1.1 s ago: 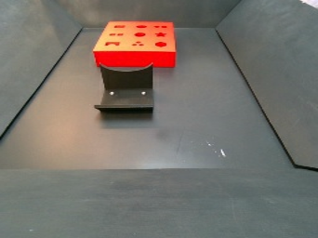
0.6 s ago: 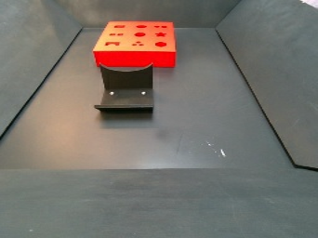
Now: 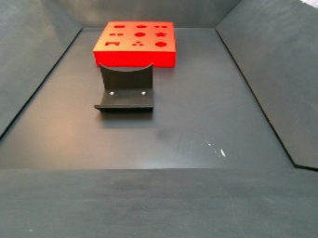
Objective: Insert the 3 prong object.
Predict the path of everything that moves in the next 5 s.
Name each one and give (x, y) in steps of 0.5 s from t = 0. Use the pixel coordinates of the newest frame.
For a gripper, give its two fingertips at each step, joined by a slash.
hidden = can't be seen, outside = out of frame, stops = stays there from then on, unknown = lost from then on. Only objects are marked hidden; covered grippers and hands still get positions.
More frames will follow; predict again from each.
brown three-prong peg: hidden (147, 1) (142, 5) (136, 9) (135, 12) (134, 16) (134, 21) (134, 19) (135, 19) (136, 22) (136, 25)
robot gripper: outside outside outside (126, 2)/(143, 0) (125, 5)/(142, 3) (125, 10)/(141, 8) (125, 18)/(141, 15) (124, 16)/(141, 13) (126, 15)/(142, 13) (127, 19)/(143, 16) (127, 22)/(143, 19)

